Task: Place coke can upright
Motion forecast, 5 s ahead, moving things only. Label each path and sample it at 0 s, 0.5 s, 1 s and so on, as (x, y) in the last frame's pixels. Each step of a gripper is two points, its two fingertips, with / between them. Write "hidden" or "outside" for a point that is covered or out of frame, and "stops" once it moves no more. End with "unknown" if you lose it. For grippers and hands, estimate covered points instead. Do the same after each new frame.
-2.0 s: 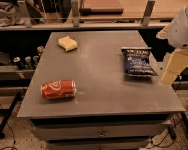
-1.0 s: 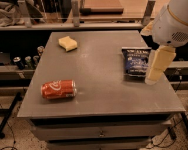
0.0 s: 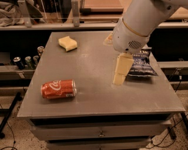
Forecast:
red coke can: (58, 89) (58, 89) (58, 89) (58, 89) (58, 89) (58, 89) (58, 89) (59, 89) (59, 87) (59, 86) (58, 83)
robot gripper: (117, 87)/(104, 43) (103, 92)/(90, 46) (87, 96)/(76, 51) (72, 99)/(65, 54) (61, 100)/(56, 55) (53, 101)/(50, 57) (50, 103)/(48, 59) (50, 104)/(48, 64) (51, 100)/(50, 70) (52, 97)/(51, 76) (52, 92)/(51, 75)

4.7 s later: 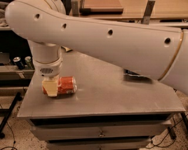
red coke can: (59, 86) (57, 81) (56, 77) (53, 66) (49, 63) (48, 64) (48, 66) (49, 68) (48, 70) (47, 72) (46, 73)
robot gripper: (53, 96)/(52, 79) (52, 91)/(50, 74) (50, 86)/(49, 69) (49, 75)/(47, 58) (45, 70)/(43, 54) (44, 70)/(42, 54) (44, 70)/(43, 55) (44, 71)/(45, 57) (43, 73)/(45, 59) (42, 74)/(45, 61) (40, 75)/(44, 62)

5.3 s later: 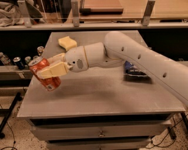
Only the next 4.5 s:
red coke can: (45, 74) (45, 74) (47, 74) (48, 74) (49, 75) (49, 75) (50, 74) (50, 74) (52, 75) (52, 76)
robot gripper: (39, 75)/(44, 62) (40, 76)/(45, 62) (42, 76)/(47, 63) (43, 77)/(48, 63) (44, 78)/(49, 63) (44, 78)/(49, 63) (45, 77)/(50, 63) (46, 79)/(52, 60) (49, 86)/(57, 55) (52, 90)/(61, 52)

